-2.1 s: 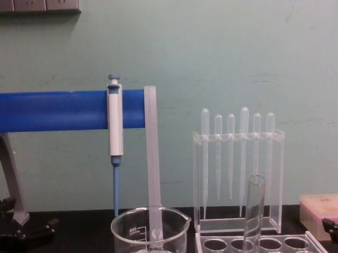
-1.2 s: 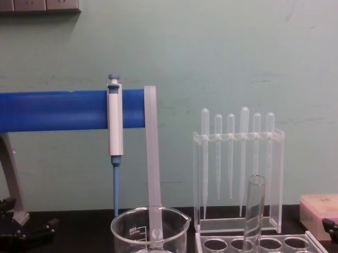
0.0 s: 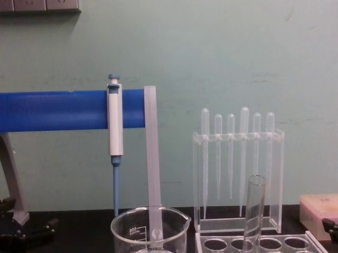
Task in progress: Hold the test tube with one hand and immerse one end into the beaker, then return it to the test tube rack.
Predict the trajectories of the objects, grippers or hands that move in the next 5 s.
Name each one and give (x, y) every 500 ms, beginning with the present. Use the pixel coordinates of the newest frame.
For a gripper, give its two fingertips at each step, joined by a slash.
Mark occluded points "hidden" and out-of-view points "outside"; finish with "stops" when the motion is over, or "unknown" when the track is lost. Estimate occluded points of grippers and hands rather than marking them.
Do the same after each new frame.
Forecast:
glass test tube: (252, 242) (252, 242) (252, 242) (252, 242) (252, 242) (252, 242) (252, 242) (252, 242) (252, 233) (248, 192) (216, 154)
robot's right gripper: (329, 224)/outside (331, 218)/outside (334, 200)/outside (319, 252)/(331, 205) (271, 246)/(280, 198) (238, 239)/(250, 195) (239, 231)/(247, 200) (244, 220)/(247, 209) (245, 215)/(248, 205) (241, 169)/(245, 162) (220, 104)/(225, 100)

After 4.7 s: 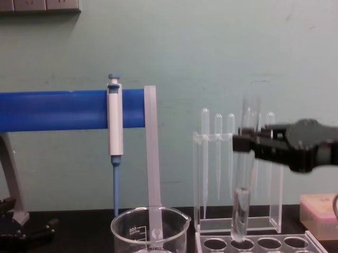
glass test tube: (245, 168) (197, 145) (158, 137) (156, 186) (155, 207) (155, 223) stops
robot's right gripper: (237, 141)/(241, 135) (199, 86)/(204, 82) (146, 110)/(152, 106) (146, 160)/(151, 154) (145, 191)/(150, 184) (146, 198)/(151, 190) stops

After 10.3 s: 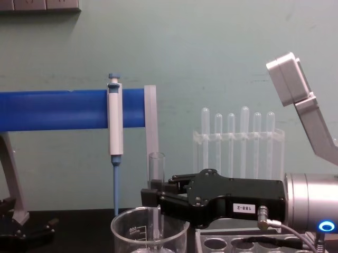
glass test tube: (155, 222) (155, 222) (155, 222) (155, 222) (155, 222) (155, 222) (155, 222) (155, 218) (154, 207) (160, 163) (190, 141)
robot's right gripper: (146, 197)/(151, 189) (146, 197)/(151, 189) (146, 197)/(151, 189) (146, 197)/(151, 189) (146, 197)/(151, 189) (146, 197)/(151, 189) (146, 197)/(151, 189) (146, 197)/(151, 189) (145, 180)/(150, 173) (153, 133)/(158, 127) (179, 99)/(184, 94)

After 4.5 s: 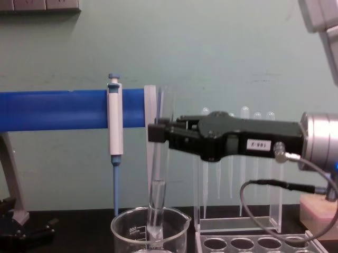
glass test tube: (160, 163) (190, 141) (221, 129) (252, 156) (255, 177) (256, 193) (256, 207) (256, 221) (255, 229) (253, 232) (252, 237)
robot's right gripper: (153, 133)/(158, 127) (179, 99)/(184, 94) (217, 100)/(220, 95) (246, 129)/(249, 123) (248, 151)/(251, 144) (249, 165)/(252, 158) (253, 183)/(256, 176) (249, 200)/(253, 192) (247, 206)/(250, 198) (244, 211)/(247, 203) (242, 212)/(247, 201)

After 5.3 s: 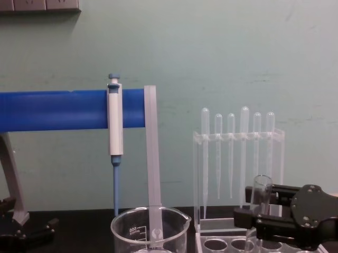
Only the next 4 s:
robot's right gripper: (238, 217)/(248, 196) (236, 224)/(252, 190) (225, 180)/(243, 145) (279, 136)/(311, 110) outside outside stops

